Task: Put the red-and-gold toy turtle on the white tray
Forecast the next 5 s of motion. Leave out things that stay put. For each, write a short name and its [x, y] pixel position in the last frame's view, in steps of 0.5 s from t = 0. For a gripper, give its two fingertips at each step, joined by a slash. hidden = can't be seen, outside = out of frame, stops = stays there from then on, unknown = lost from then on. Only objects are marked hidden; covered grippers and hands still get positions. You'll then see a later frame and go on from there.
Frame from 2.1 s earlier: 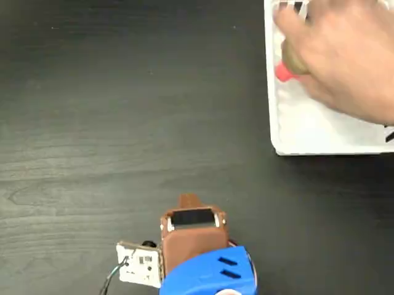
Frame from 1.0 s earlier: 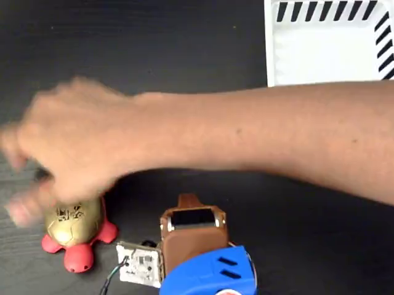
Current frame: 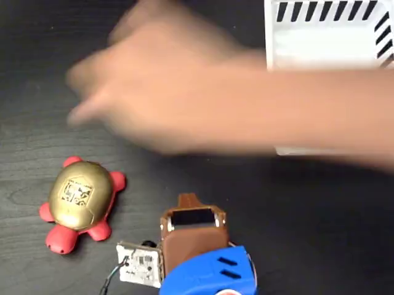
robot gripper: [183, 195]/[191, 194] [183, 195]/[191, 194] [183, 195]/[191, 194] [183, 195]/[191, 194] [183, 195]/[191, 194] [183, 195]/[191, 194] [183, 195]/[192, 194] [176, 192]/[185, 191] [146, 179]/[155, 176] [97, 160]/[108, 154] [69, 167]/[94, 154]

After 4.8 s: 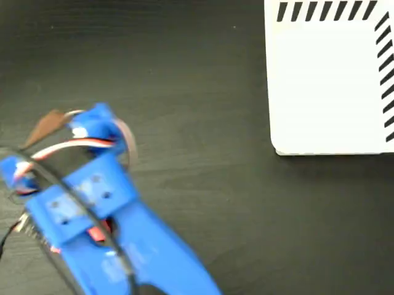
red-and-gold toy turtle: [80, 202] [80, 202] [80, 202] [80, 202] [80, 202] [83, 203] [85, 205] [82, 192] [66, 142] [134, 99] [215, 56]
robot gripper: [71, 159]/[86, 151] [67, 180]/[106, 160] [67, 193]/[120, 170] [67, 202]/[128, 179] [69, 208]/[135, 183] [69, 211]/[130, 189] [68, 212]/[111, 191] [64, 201]/[103, 179] [47, 152]/[87, 128] [113, 103]/[156, 89] [193, 55]/[239, 53]

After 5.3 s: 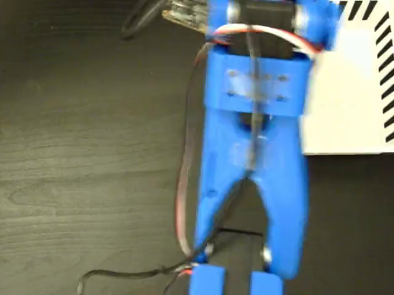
red-and-gold toy turtle: [259, 34] [310, 48] [337, 66] [343, 64] [342, 62] [333, 66] [328, 63] stops
robot gripper: [235, 29]/[283, 33] [289, 40]/[334, 52] [318, 57]/[360, 73] [323, 55]/[367, 74] [323, 55]/[377, 82] [317, 52]/[381, 88] [289, 36]/[349, 61] [220, 74]/[246, 82] [187, 134]/[196, 134] [186, 182]/[194, 182] [185, 191]/[194, 191]

